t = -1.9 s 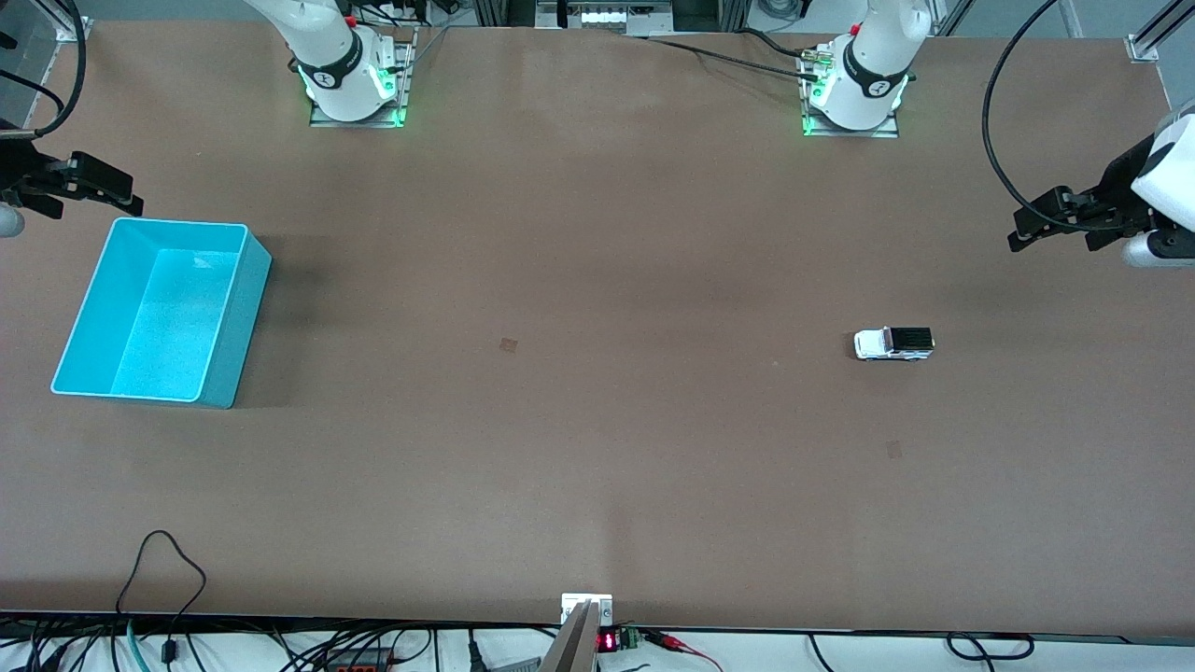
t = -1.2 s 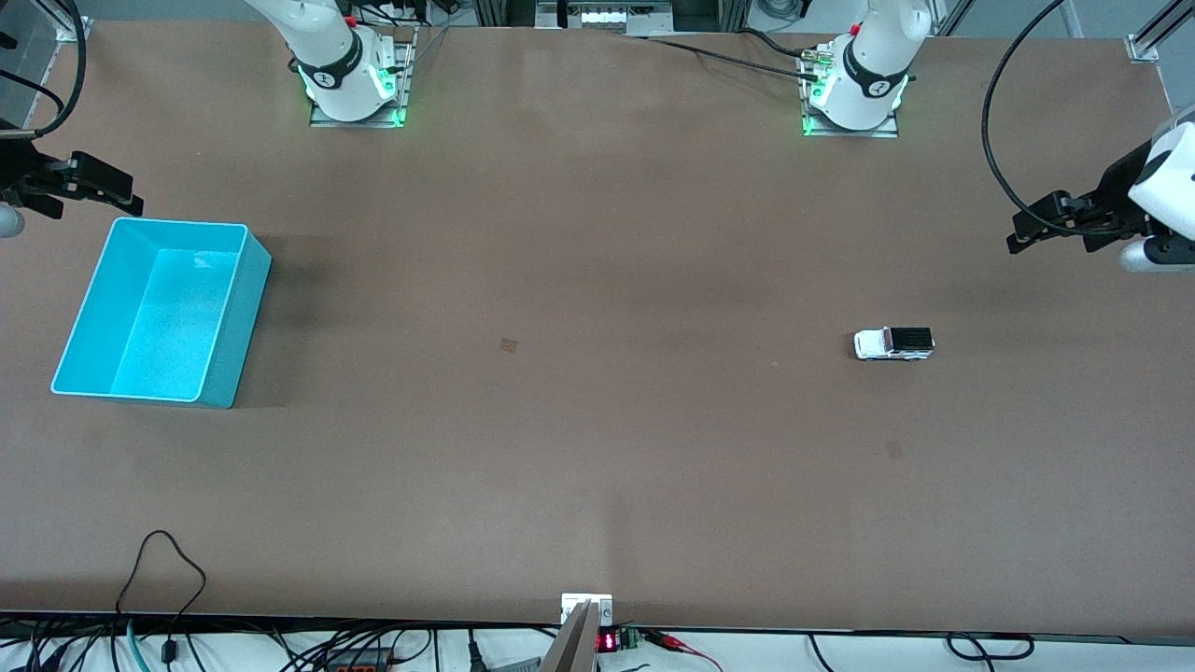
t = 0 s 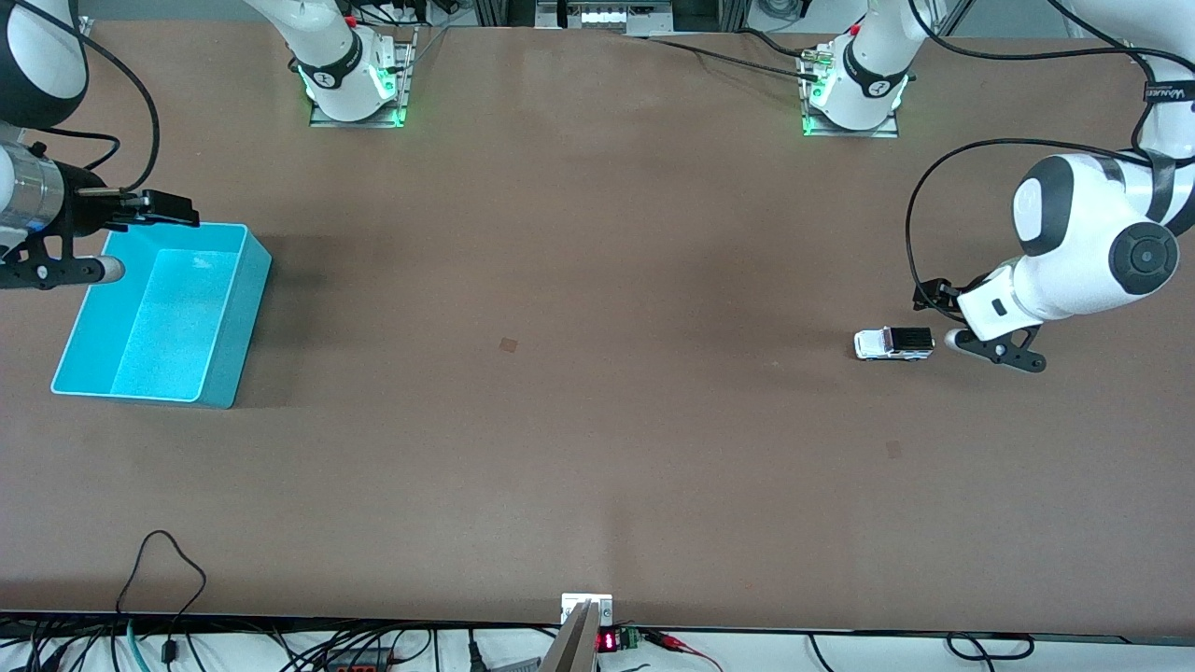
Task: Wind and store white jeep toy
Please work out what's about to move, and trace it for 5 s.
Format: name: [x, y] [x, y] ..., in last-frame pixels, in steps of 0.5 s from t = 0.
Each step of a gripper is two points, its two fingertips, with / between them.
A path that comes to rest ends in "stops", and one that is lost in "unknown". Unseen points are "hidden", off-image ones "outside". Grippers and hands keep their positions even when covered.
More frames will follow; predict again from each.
robot's left gripper: [918, 304]/[969, 321] [920, 301]/[956, 340] [924, 307]/[947, 354] [919, 313]/[928, 361] [915, 317]/[919, 365] [914, 315]/[919, 362] [912, 319]/[915, 366] [904, 314]/[908, 360] [903, 317]/[906, 358] stops
robot's right gripper: [129, 224]/[194, 220] [151, 210]/[213, 206] [178, 193]/[236, 188] [181, 201]/[239, 195] [190, 224]/[248, 218] stops

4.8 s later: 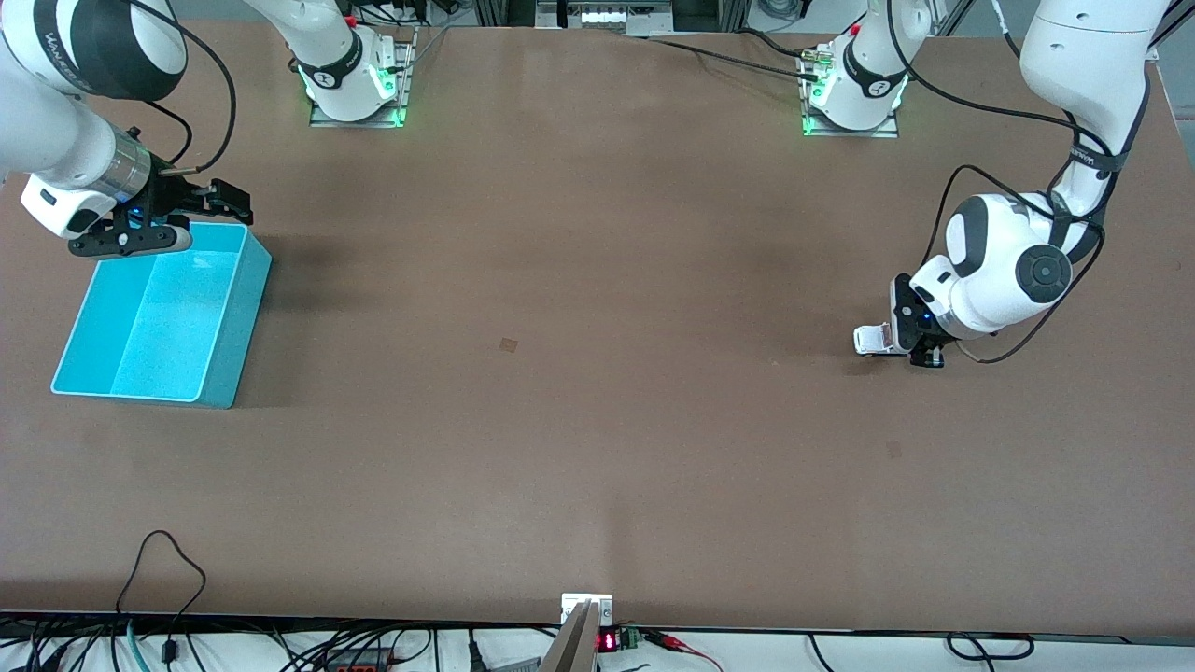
white toy jeep with black roof: [893, 340] [893, 340] [893, 340] [896, 340] [898, 340] [905, 342] [917, 342] [934, 343] [950, 343] [961, 343] [971, 343]
robot's left gripper: [901, 327]/[903, 352] [901, 327]/[903, 352] [901, 327]/[903, 352] [901, 327]/[903, 352] [905, 327]/[907, 352] [912, 328]/[915, 353] [924, 328]/[927, 353] [942, 329]/[946, 354] [957, 330]/[962, 355] [968, 330]/[973, 355] [980, 330]/[984, 355]

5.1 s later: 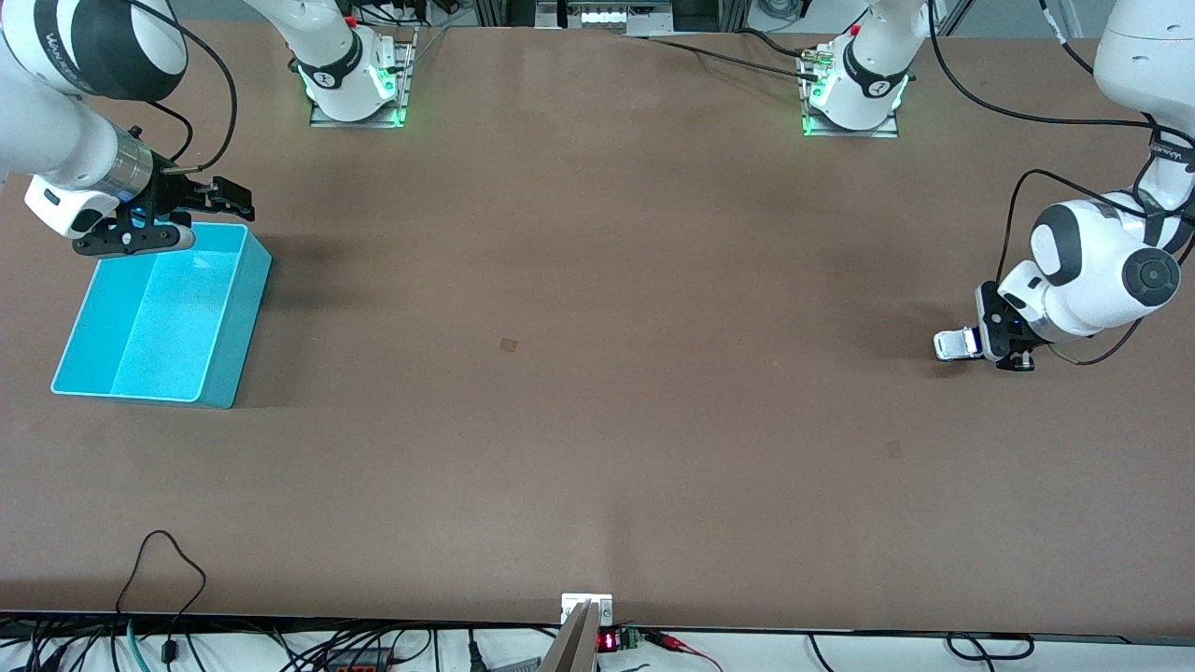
white toy jeep with black roof: [973, 343] [979, 344] [967, 345] [915, 345] [854, 345] [781, 345] [703, 345] [626, 345] [564, 345] [540, 345] [529, 345]
robot's left gripper: [981, 330]/[985, 355] [989, 330]/[993, 355] [990, 326]/[995, 373] [986, 326]/[988, 377] [963, 328]/[961, 379] [939, 326]/[937, 377] [920, 324]/[920, 376] [915, 323]/[915, 375] [913, 323]/[918, 376] [906, 322]/[917, 375] [904, 326]/[940, 373]

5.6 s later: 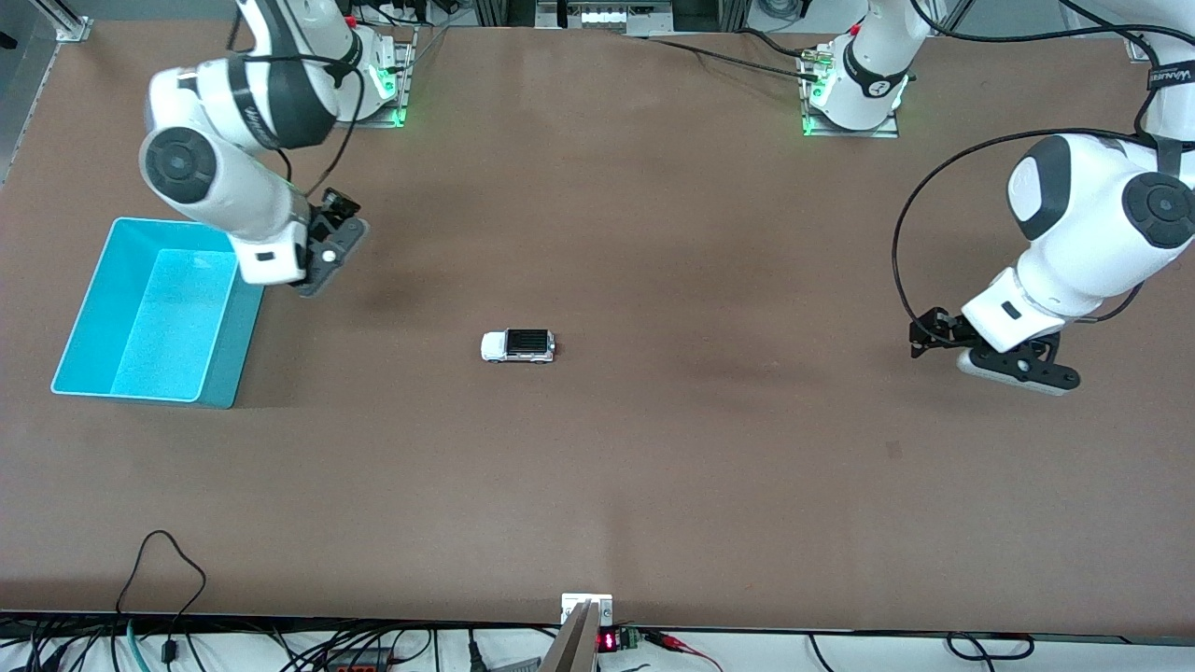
white toy jeep with black roof: [517, 345] [517, 345] [517, 345] [517, 345] [517, 345] [517, 345] [517, 345] [527, 341] [441, 357] [338, 377] [245, 354]
robot's left gripper: [916, 352]/[976, 366] [951, 348]/[1010, 345] [991, 329]/[1057, 325] [1006, 303]/[1074, 299] [1019, 271]/[1090, 268] stops
robot's right gripper: [317, 272]/[352, 228] [407, 313]/[425, 262] [458, 337]/[468, 288] [483, 351]/[491, 304] [499, 356]/[506, 310] [514, 364]/[521, 318] [515, 363]/[522, 321] [527, 351]/[530, 326] [470, 385]/[478, 360] [312, 385]/[334, 360] [205, 352]/[235, 336]

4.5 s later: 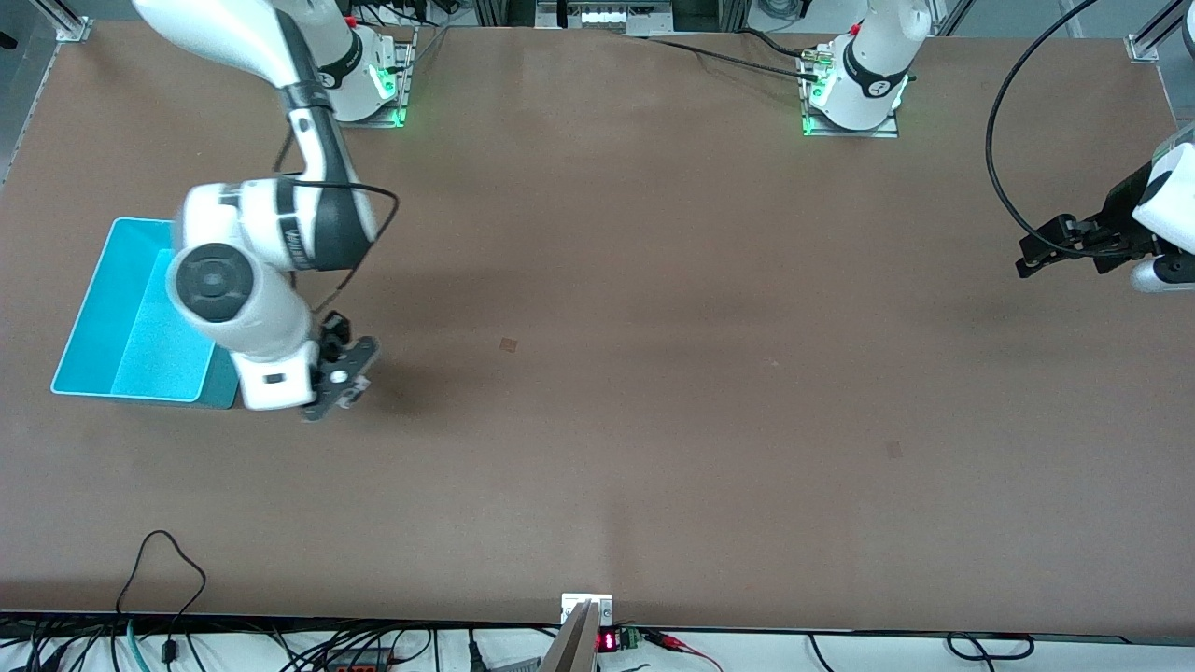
white toy jeep with black roof: [338, 377] [245, 354] [187, 332] [176, 304] [164, 281] [161, 275] [172, 279] [184, 283] [193, 286] stops
robot's right gripper: [312, 385]/[334, 360] [205, 352]/[235, 336] [168, 331]/[198, 318] [162, 311]/[192, 300] [139, 275]/[171, 270] [144, 276]/[174, 274] [160, 285]/[188, 284] [173, 284]/[200, 283] [181, 285]/[207, 283] [175, 287]/[210, 285] [130, 297]/[186, 293]

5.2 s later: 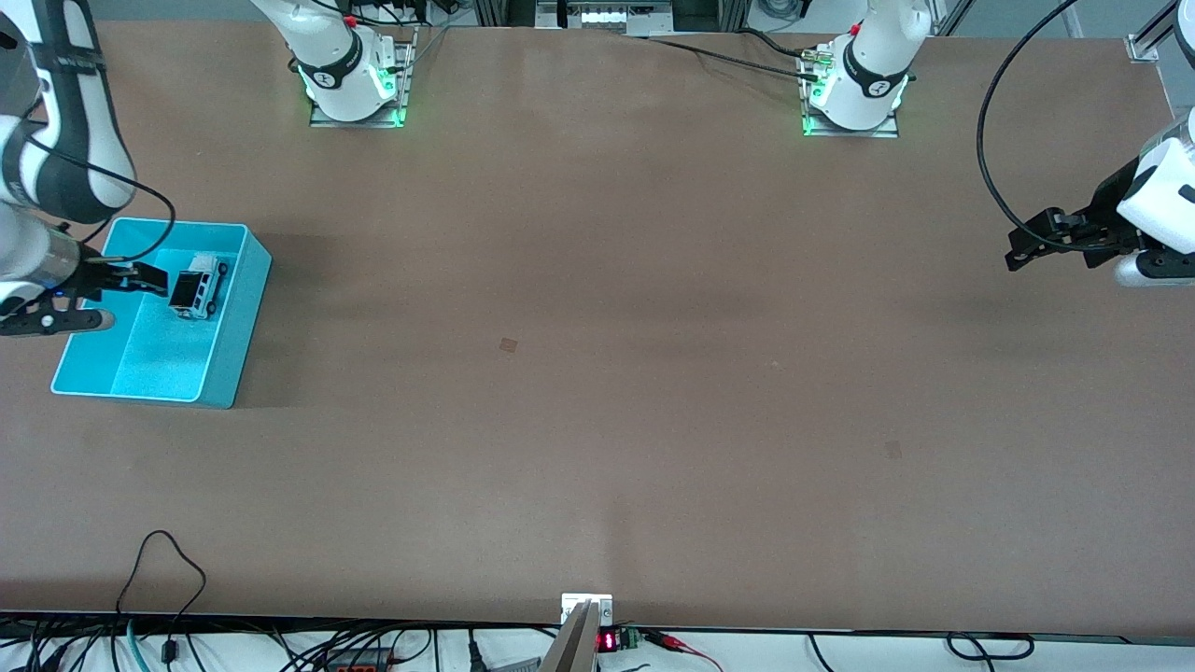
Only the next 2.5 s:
robot's right gripper: [100, 295]/[161, 291] [46, 283]/[116, 277] [57, 255]/[131, 241] [60, 256]/[137, 241] stops

